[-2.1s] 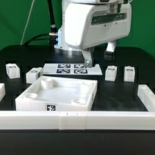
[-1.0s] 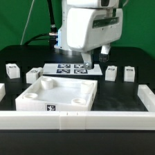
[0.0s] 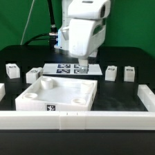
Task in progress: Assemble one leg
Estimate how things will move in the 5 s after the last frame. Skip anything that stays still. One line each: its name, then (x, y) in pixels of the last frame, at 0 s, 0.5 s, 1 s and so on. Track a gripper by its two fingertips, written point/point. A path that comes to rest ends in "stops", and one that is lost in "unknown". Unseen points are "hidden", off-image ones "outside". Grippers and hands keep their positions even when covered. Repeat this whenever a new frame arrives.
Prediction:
white square tabletop: (60, 95) (60, 95) (60, 95) (59, 95) (57, 95) (73, 97) (82, 98) (100, 99) (106, 99) (110, 100) (113, 100)
gripper: (83, 72)/(89, 65) (69, 87)/(76, 78) (68, 90)/(74, 82) (71, 86)/(71, 85) (71, 86)/(71, 85) (78, 87)/(79, 86) (85, 87)/(85, 87) (97, 88)/(97, 87) (111, 89)/(111, 88) (111, 91)/(110, 86) (112, 94)/(109, 84)

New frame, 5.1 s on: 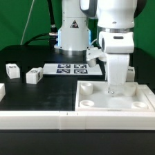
gripper: (112, 94)/(109, 84) (119, 75)/(119, 68) (122, 72)/(125, 65) (117, 70)/(131, 66) (121, 69)/(142, 67) (121, 68)/(143, 68) (118, 67)/(139, 67) (123, 66)/(144, 66) (122, 71)/(143, 70) (120, 72)/(141, 72) (126, 72)/(135, 72)

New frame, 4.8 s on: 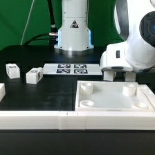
white table leg with tags: (130, 74) (132, 72) (133, 62) (134, 57) (125, 53) (118, 52) (123, 58) (130, 61) (136, 68) (142, 76) (142, 80)
gripper: (125, 72)/(137, 72) (126, 72)/(135, 72) (127, 59)/(137, 58) (129, 55)/(138, 55) (121, 54)/(131, 53) (111, 51)/(122, 50) (117, 56)/(128, 55) (121, 57)/(133, 56) (131, 63)/(143, 61) (133, 74)/(146, 72) (133, 79)/(145, 77)

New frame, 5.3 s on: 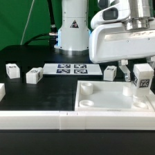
white table leg with tags: (142, 82) (142, 82) (142, 82) (144, 86) (142, 87) stops
gripper: (133, 80)/(146, 79) (134, 76)/(147, 74) (133, 79)/(146, 78) (135, 84)/(148, 82) (133, 87)/(146, 85) (129, 87)/(149, 85) (125, 87)/(153, 84) (128, 73)/outside (129, 77)/outside (127, 79)/outside (132, 79)/(150, 76)

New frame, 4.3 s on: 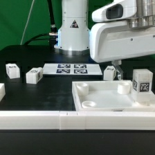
gripper: (126, 79)/(154, 75) (129, 80)/(153, 75) (134, 79)/(147, 77) (135, 77)/(149, 78) (137, 77)/(147, 80) (134, 76)/(152, 81) (127, 79)/outside (125, 84)/(154, 81) (133, 83)/(147, 82) (133, 83)/(148, 83) (139, 82)/(149, 85)

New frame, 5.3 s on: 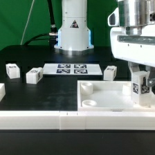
white table leg with tags: (141, 89) (144, 90) stops
gripper: (139, 82)/(147, 85) (136, 81)/(153, 85) (132, 81)/outside (133, 85)/outside (138, 86)/(154, 84) (139, 86)/(152, 85) (138, 85)/(152, 87) (138, 84)/(149, 88) (133, 83)/(154, 89) (128, 85)/outside (129, 86)/outside

